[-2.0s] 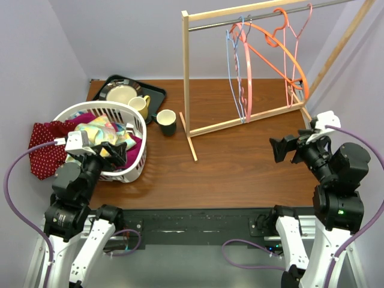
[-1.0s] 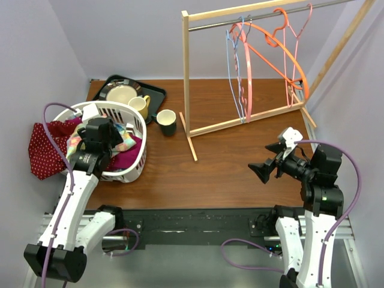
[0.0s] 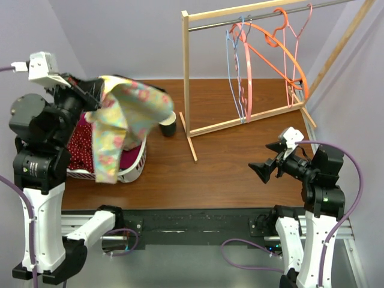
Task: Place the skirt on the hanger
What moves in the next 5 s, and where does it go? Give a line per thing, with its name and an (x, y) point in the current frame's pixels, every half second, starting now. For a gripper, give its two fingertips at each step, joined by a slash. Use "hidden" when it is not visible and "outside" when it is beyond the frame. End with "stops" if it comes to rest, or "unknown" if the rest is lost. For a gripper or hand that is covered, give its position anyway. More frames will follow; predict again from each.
floral skirt: (125, 120) (166, 131) (182, 162) (193, 170) (196, 170) (196, 170) (196, 170) (195, 170) (195, 168) (207, 176) (211, 190)
robot's left gripper: (102, 78)/(102, 78) (163, 92)/(163, 92) (224, 153)/(224, 153) (238, 162)/(239, 162) (201, 144)/(214, 153) (172, 194)/(186, 201) (174, 192)/(187, 195) (176, 193)/(182, 194) (178, 190)/(178, 190) (166, 158)/(166, 158) (169, 156)/(169, 156)
robot's right gripper: (250, 162)/(266, 145) (252, 161)/(268, 142) (253, 169)/(268, 148) (254, 181)/(261, 156) (249, 189)/(246, 164) (248, 204)/(238, 182) (245, 205)/(233, 186) (240, 189)/(236, 181) (239, 184)/(238, 183) (252, 168)/(252, 168) (261, 164)/(261, 164)

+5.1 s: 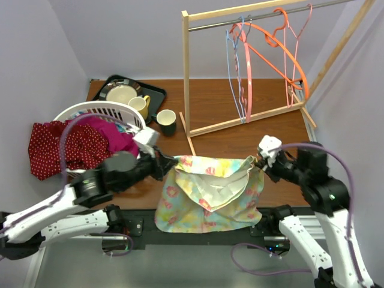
floral skirt: (211, 194) (214, 191) (213, 193) (213, 195) (213, 195) (213, 195) (214, 191) (215, 189) (215, 189) (215, 188) (217, 183)
robot's left gripper: (178, 160)/(178, 160) (183, 158)/(183, 158) (180, 174)/(180, 174) (168, 177)/(182, 180) (169, 181)/(181, 183) (176, 182)/(184, 183) (182, 177)/(182, 177) (179, 176)/(179, 176) (181, 176)/(181, 176) (180, 175)/(180, 175) (179, 172)/(179, 172)
robot's right gripper: (256, 162)/(256, 162) (254, 157)/(254, 157) (258, 177)/(260, 169) (253, 185)/(254, 170) (252, 196)/(253, 179) (248, 198)/(250, 178) (242, 176)/(250, 162) (249, 166)/(260, 154) (239, 178)/(246, 164) (246, 164)/(257, 153) (253, 155)/(253, 154)

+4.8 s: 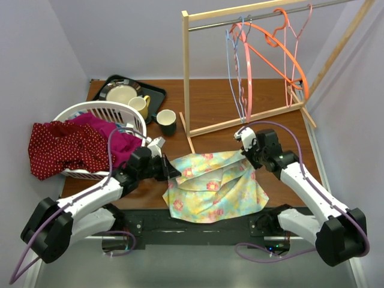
floral skirt: (215, 187) (220, 177) (225, 167) (216, 193) (220, 186) (221, 189) stops
robot's left gripper: (180, 174)/(180, 174) (179, 154)/(179, 154) (161, 145)/(161, 145) (176, 152)/(176, 152) (180, 157)/(180, 157) (179, 183)/(183, 182) (169, 153)/(180, 158) (161, 148)/(175, 155) (157, 145)/(172, 153) stops
robot's right gripper: (251, 159)/(251, 159) (265, 136)/(266, 136) (293, 156)/(293, 156) (275, 144)/(276, 144) (261, 150)/(261, 150) (264, 180)/(265, 176) (273, 157)/(284, 139) (280, 82)/(298, 72) (279, 53)/(296, 47) (279, 59)/(284, 57) (278, 58)/(280, 57)

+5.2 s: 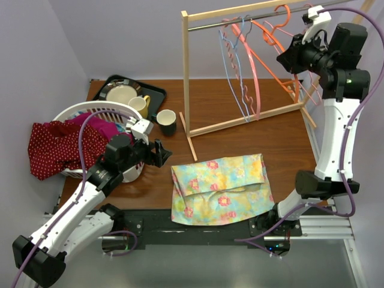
orange plastic hanger: (271, 53) (278, 57) (285, 85) (296, 133) (274, 162) (244, 167) (239, 166) (234, 166) (231, 166) stops
robot's left gripper: (156, 145)/(171, 152) (156, 145)/(171, 152) (155, 145)/(171, 152) (160, 147)/(175, 156) (181, 153)/(190, 170) (193, 151)/(197, 173) (203, 157)/(205, 176) (204, 150)/(206, 171) (206, 168)/(206, 169) (213, 164)/(213, 166) (212, 165)/(212, 167)
robot's right gripper: (279, 57)/(282, 56) (286, 59)/(288, 58) (295, 87)/(297, 86) (308, 137)/(311, 137) (284, 166)/(286, 165) (257, 166)/(257, 164) (249, 163)/(250, 161) (247, 166)/(247, 164) (244, 168)/(244, 166) (238, 173)/(237, 163) (236, 168)/(235, 167)

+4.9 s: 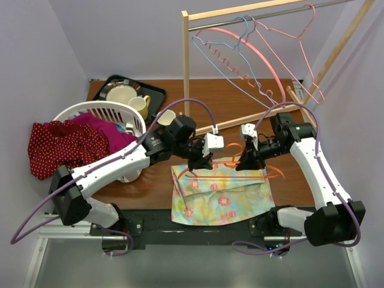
floral skirt: (221, 190) (221, 190) (221, 190) (221, 190) (221, 190) (221, 190) (221, 190) (221, 190) (221, 191) (220, 194) (214, 194)
orange plastic hanger: (232, 168) (230, 171) (225, 174) (217, 183) (218, 185) (214, 185) (212, 185) (212, 185) (212, 185) (214, 181) (216, 177)
robot's left gripper: (212, 166)/(213, 167) (194, 147)/(203, 165) (186, 166)/(196, 174) (185, 183)/(195, 190) (188, 183)/(200, 187) (189, 193)/(202, 195) (179, 194)/(194, 193) (180, 189)/(193, 188) (188, 186)/(189, 186) (185, 176)/(185, 176) (166, 181)/(166, 181)
robot's right gripper: (236, 168)/(235, 167) (234, 169)/(234, 168) (227, 172)/(226, 171) (219, 180)/(219, 180) (218, 183)/(218, 183) (212, 182)/(212, 182) (210, 183)/(211, 182) (210, 183)/(211, 182) (210, 183)/(211, 182) (214, 177)/(215, 176) (218, 173)/(218, 172)

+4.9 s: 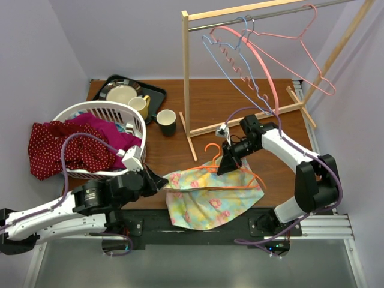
floral skirt: (214, 194) (214, 194) (214, 194) (214, 194) (214, 194) (214, 194) (214, 194) (214, 195) (211, 197) (203, 198) (203, 196)
pink arched plastic hanger: (250, 65) (247, 66) (247, 68) (243, 69) (243, 70) (242, 70) (241, 70) (241, 70) (240, 70) stops
robot's left gripper: (167, 180)/(167, 180) (156, 188)/(166, 187) (197, 173)/(209, 186) (202, 180)/(210, 194) (195, 179)/(201, 189) (194, 179)/(199, 188) (197, 184)/(198, 185) (199, 181)/(199, 181) (193, 181)/(193, 181) (182, 180)/(182, 180) (170, 184)/(182, 191)

